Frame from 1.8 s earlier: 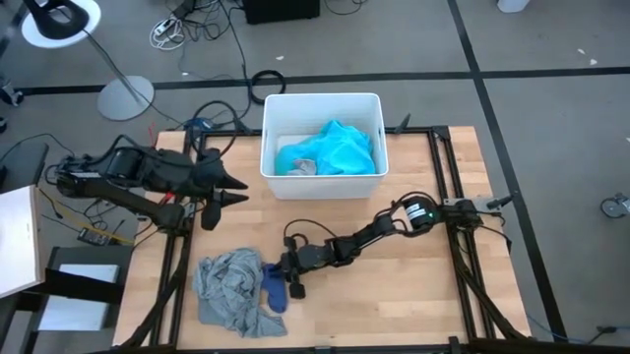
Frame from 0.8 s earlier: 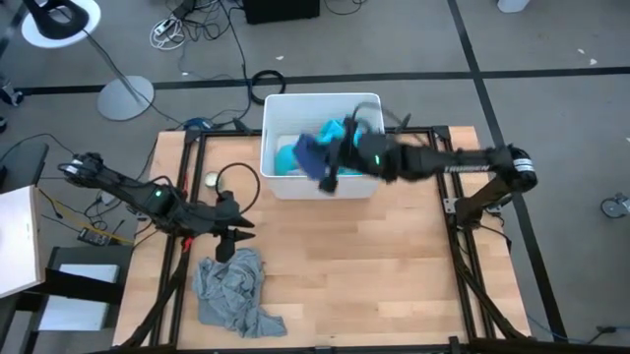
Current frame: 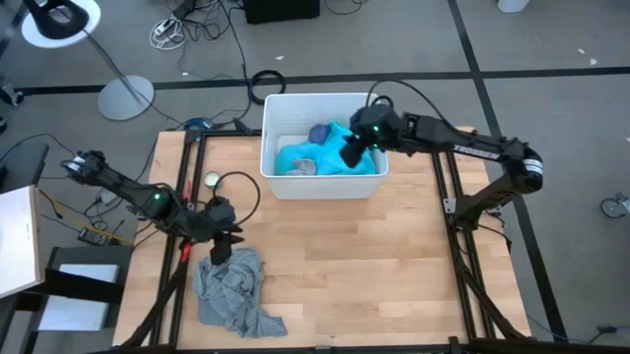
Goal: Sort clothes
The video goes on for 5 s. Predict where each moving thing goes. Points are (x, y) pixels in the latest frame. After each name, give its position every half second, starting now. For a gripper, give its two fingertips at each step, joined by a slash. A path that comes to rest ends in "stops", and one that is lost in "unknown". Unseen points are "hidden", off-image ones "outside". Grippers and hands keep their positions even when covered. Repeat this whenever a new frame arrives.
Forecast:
grey shirt: (233, 293) (233, 293) (233, 293) (240, 288) (274, 264) (304, 211) (308, 164) (320, 147) (322, 157) (321, 172) (320, 175)
grey sock with white tag: hidden hidden hidden hidden (299, 262) (317, 238) (314, 247) stops
robot's left gripper: (243, 231)/(245, 239) (240, 254)/(242, 263) (243, 266)/(243, 267) (259, 262)/(259, 262) (278, 227)/(278, 227) (276, 163)/(276, 163) (291, 90)/(291, 90) (312, 24)/(312, 24) (319, 81)/(322, 85) (303, 121)/(307, 130) (296, 181)/(297, 193)
robot's right gripper: (342, 138)/(349, 131) (358, 174)/(364, 165) (369, 211)/(374, 201) (369, 252)/(372, 244) (354, 249)/(358, 241) stops

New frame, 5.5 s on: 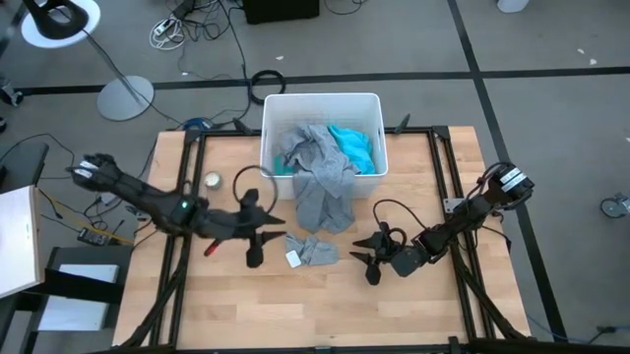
grey shirt: (319, 175) (319, 175) (318, 174) (307, 172) (298, 161) (304, 144) (317, 144) (316, 150) (318, 147) stops
robot's left gripper: (285, 221)/(286, 231) (275, 230)/(277, 238) (272, 227)/(275, 235) stops
robot's right gripper: (350, 253)/(353, 244) (347, 222)/(352, 214) (323, 216)/(327, 208) (284, 210)/(284, 210) (285, 144)/(285, 144) (327, 52)/(327, 52) (323, 110)/(323, 110) (323, 148)/(323, 148) (326, 152)/(326, 151) (323, 128)/(327, 124) (329, 136)/(335, 129)

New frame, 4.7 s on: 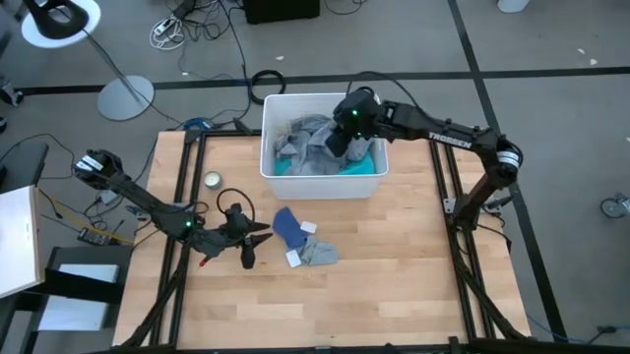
blue sock with white tag: (290, 228) (290, 228) (290, 228) (290, 228) (290, 228) (298, 227) (307, 220) (304, 166) (288, 162) (282, 165) (282, 165)
robot's left gripper: (270, 227)/(272, 234) (270, 227)/(273, 234) (270, 229)/(273, 236) (273, 240)/(275, 248) (279, 233)/(282, 241) (289, 225)/(289, 225) (302, 223)/(302, 223) (300, 149)/(300, 149) (283, 135)/(286, 141) (266, 159)/(269, 167) (254, 193)/(255, 201)
robot's right gripper: (331, 131)/(337, 124) (340, 146)/(346, 140) (354, 149)/(360, 143) (363, 167)/(367, 159) (373, 228)/(376, 220) (357, 252)/(359, 245) (342, 261)/(344, 255) (336, 263)/(338, 256) (337, 266)/(338, 259) (336, 264)/(337, 257) (314, 251)/(315, 243)

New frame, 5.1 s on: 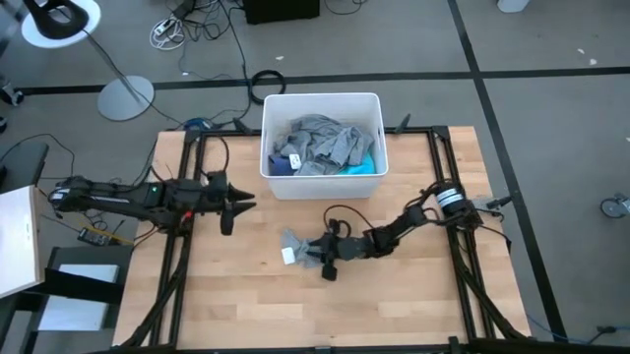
grey sock with white tag: (302, 250) (301, 206) (306, 164) (325, 140) (328, 148) stops
robot's left gripper: (255, 196)/(256, 203) (257, 205)/(258, 212) (261, 211)/(263, 219) (263, 213)/(265, 221) (264, 214)/(266, 221) (264, 210)/(266, 218) (262, 207)/(263, 215) (251, 201)/(251, 209) (246, 202)/(246, 210) stops
robot's right gripper: (309, 253)/(310, 245) (291, 230)/(291, 229) (308, 144)/(308, 143) (328, 132)/(330, 130) (337, 133)/(343, 125) (366, 196)/(368, 185) (363, 217)/(364, 208) (364, 218)/(365, 209) (364, 218)/(364, 208) (363, 217)/(364, 207) (371, 217)/(371, 208)

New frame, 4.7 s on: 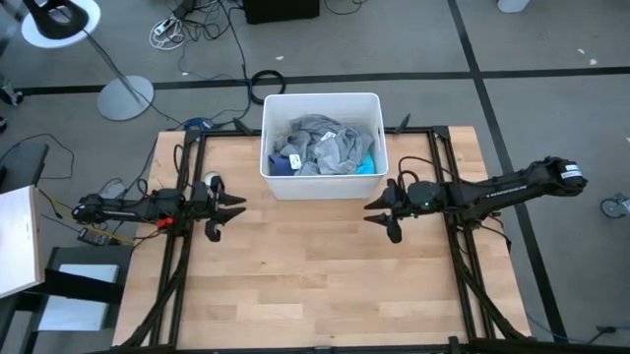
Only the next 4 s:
robot's right gripper: (364, 218)/(364, 208) (375, 214)/(375, 206) (384, 214)/(383, 205) (390, 208)/(390, 198) (391, 183)/(396, 175) stops

